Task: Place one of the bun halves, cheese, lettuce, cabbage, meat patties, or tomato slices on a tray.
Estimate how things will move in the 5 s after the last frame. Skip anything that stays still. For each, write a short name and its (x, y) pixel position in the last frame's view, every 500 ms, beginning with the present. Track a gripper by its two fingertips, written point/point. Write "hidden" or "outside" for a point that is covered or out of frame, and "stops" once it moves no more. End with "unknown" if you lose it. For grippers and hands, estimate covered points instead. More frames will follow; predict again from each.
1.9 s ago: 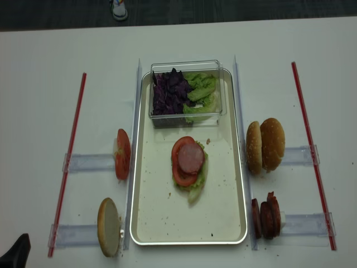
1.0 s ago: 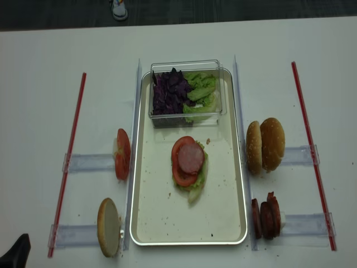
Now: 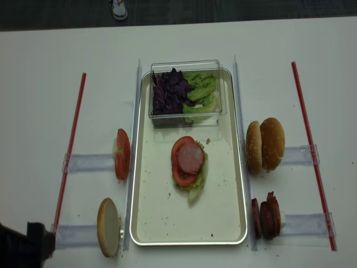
black robot gripper: (3, 262)/(53, 247) (5, 233)/(54, 222) (10, 189)/(56, 185) (20, 151)/(64, 147) (31, 112)/(72, 109) (37, 89)/(76, 85) (53, 83)/(91, 79) (87, 83)/(126, 80) (113, 89)/(152, 86) (140, 93)/(178, 90) (147, 93)/(183, 91)

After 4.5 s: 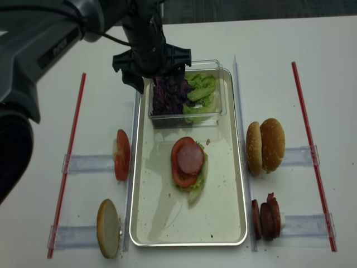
purple cabbage shreds: (172, 93) (172, 93) (172, 93) (172, 93) (172, 93) (172, 93) (172, 95) (171, 97) (171, 96) (170, 92) (172, 78)
black robot gripper: (142, 93)/(180, 90) (147, 93)/(183, 91) (152, 94)/(187, 92) (155, 95)/(188, 94) (156, 97)/(186, 97) (158, 99)/(183, 99) (162, 99)/(178, 99) (167, 100)/(173, 100) (167, 99)/(172, 99) (167, 94)/(172, 95) (169, 77)/(173, 77)

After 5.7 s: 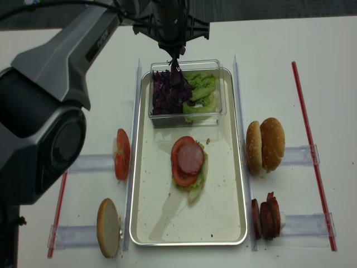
purple cabbage shreds: (176, 65) (182, 67) (173, 87) (186, 125) (190, 134) (188, 150) (185, 152) (184, 160) (185, 160) stops
black robot gripper: (173, 58)/(177, 58) (180, 62)/(184, 62) (171, 82)/(175, 82) (185, 119)/(190, 119) (190, 128)/(194, 128) (187, 141)/(191, 141) (185, 145)/(189, 145) (183, 155)/(188, 155) (185, 156)/(189, 157) (185, 156)/(191, 156) (182, 154)/(193, 156)

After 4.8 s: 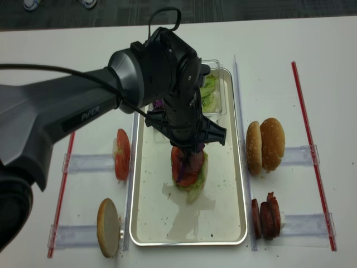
black robot gripper: (184, 155)/(191, 156) (179, 153)/(196, 157) (172, 150)/(201, 157) (164, 146)/(203, 156) (155, 132)/(193, 140) (126, 104)/(166, 107) (72, 91)/(111, 90) (46, 90)/(85, 87) (43, 104)/(82, 101) (28, 148)/(71, 144) (4, 210)/(54, 197)

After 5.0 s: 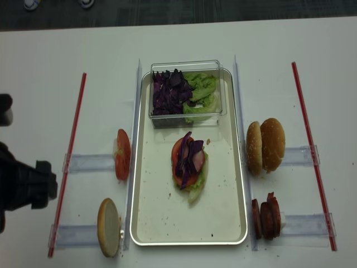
black robot gripper: (4, 210)/(54, 197) (0, 236)/(37, 227) (0, 240)/(30, 236) (0, 241)/(28, 239) stops

